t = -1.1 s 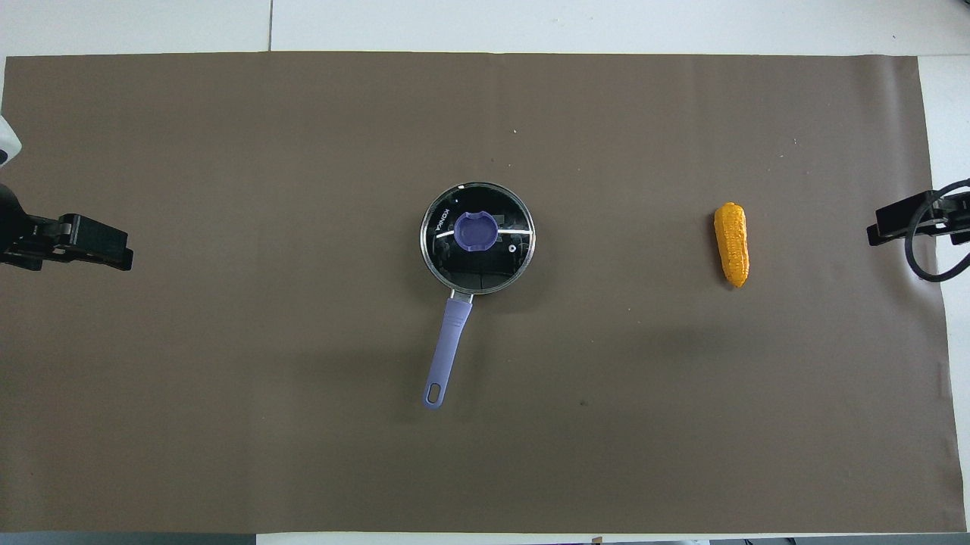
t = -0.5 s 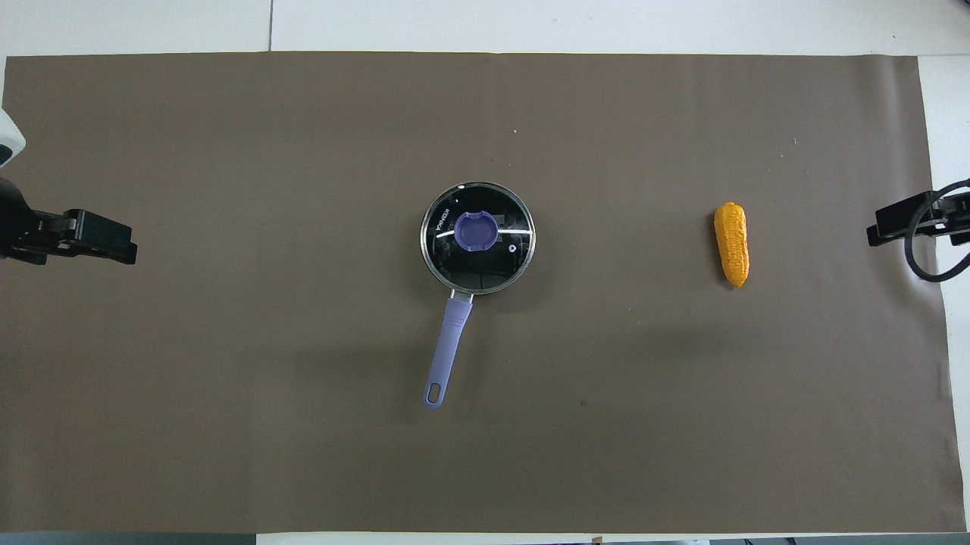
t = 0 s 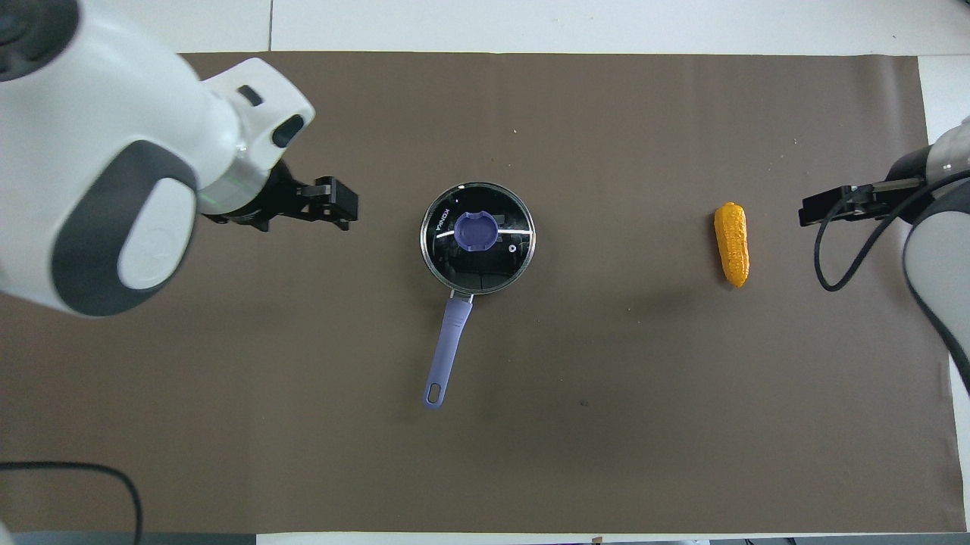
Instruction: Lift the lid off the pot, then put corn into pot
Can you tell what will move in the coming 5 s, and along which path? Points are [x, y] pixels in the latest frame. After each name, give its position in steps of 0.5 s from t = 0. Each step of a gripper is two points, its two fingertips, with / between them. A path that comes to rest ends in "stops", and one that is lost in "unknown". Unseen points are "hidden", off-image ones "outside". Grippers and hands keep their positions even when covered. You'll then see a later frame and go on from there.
glass lid with purple knob: [477, 238] [477, 238] [477, 238] [477, 238] [477, 238] [477, 238] [477, 238] [467, 233] [351, 206] [217, 208] [167, 254]
yellow corn cob: [732, 244] [732, 244] [732, 244] [733, 242] [697, 233] [658, 227] [647, 227] [645, 227] [601, 232] [527, 240] [467, 243]
robot's left gripper: [343, 219]/[269, 221] [484, 219]/[422, 215] [505, 226]/[443, 220] [500, 227]/[440, 224] [500, 228]/[441, 226] [502, 228]/[448, 227] [497, 228]/[455, 227] [496, 224]/[453, 225] [384, 185]/[336, 193] [159, 190]/[116, 198] [167, 244]/[128, 250]
robot's right gripper: [870, 211]/[801, 218] [773, 220]/[718, 227] [759, 237]/[709, 242] [740, 241]/[718, 245] [714, 224]/[689, 231] [665, 222]/[638, 229] [664, 222]/[637, 229] [664, 222]/[637, 228] [634, 219]/[606, 225] [515, 251]/[488, 254] [481, 243]/[456, 246]

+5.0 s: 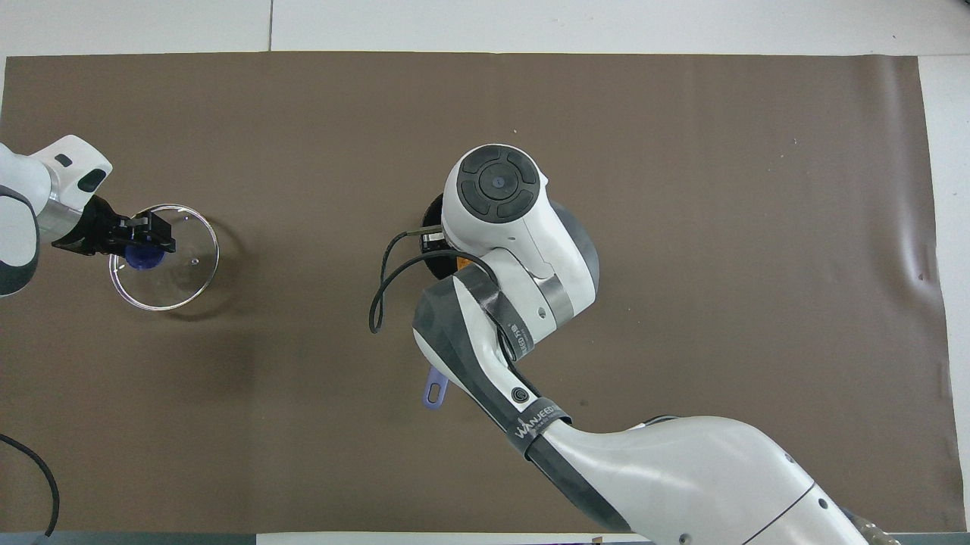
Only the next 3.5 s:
robot's left gripper: [168, 245]/[130, 251] [175, 252]/[138, 256] [180, 254]/[143, 256] [188, 238]/[134, 237] [147, 214]/[73, 214] [113, 280]/[32, 281] [115, 264]/[32, 264] [117, 263]/[34, 264]
robot's right gripper: [481, 243]/[456, 246] [487, 243]/[453, 246] [556, 230]/[492, 236] [777, 190]/[701, 194] [949, 216]/[859, 224] [939, 248]/[855, 254] [945, 249]/[862, 252] [960, 251]/[876, 252]

